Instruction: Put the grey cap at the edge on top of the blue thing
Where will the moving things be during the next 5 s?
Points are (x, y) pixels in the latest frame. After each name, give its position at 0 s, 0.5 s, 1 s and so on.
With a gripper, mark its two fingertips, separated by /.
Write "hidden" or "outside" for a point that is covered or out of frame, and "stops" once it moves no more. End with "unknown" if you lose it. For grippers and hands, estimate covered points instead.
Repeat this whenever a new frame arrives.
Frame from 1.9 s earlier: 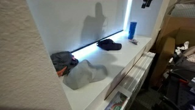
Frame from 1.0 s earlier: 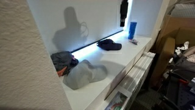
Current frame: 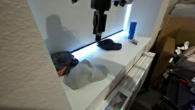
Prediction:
grey cap: (84, 75) (84, 75) (84, 75) (84, 75) (84, 75) (84, 75) (84, 75) (82, 78) stops
gripper: (94, 34)/(98, 40) (94, 54)/(97, 59) (86, 49)/(86, 55) (80, 56)/(79, 65) (84, 52)/(82, 61) (85, 53)/(83, 62) (88, 56)/(86, 65) (76, 58)/(73, 66) (76, 61)/(74, 69) (77, 62)/(74, 70) (79, 67)/(77, 74)

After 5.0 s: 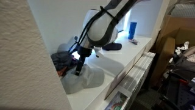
grey cap: (82, 79) (81, 75) (84, 59) (88, 37) (92, 20) hidden hidden (160, 0) (151, 0) hidden hidden
gripper: (79, 67)/(77, 74) (77, 66)/(76, 69) (75, 58)/(75, 58) (77, 35)/(77, 36) (99, 0)/(99, 1) outside outside outside outside outside outside

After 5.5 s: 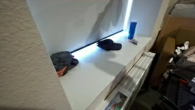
grey cap: hidden (139, 0) (141, 0) (143, 0) (136, 3) (136, 4) (137, 7) (140, 7) (139, 7) (139, 7) (138, 11)

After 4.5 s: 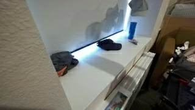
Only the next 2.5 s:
grey cap: (139, 7) (138, 12) (138, 16) (137, 20) (136, 20) (135, 21)
gripper: outside outside (139, 12)/(138, 12) (138, 12)/(137, 12) (136, 13)/(135, 13) (136, 13)/(135, 13)

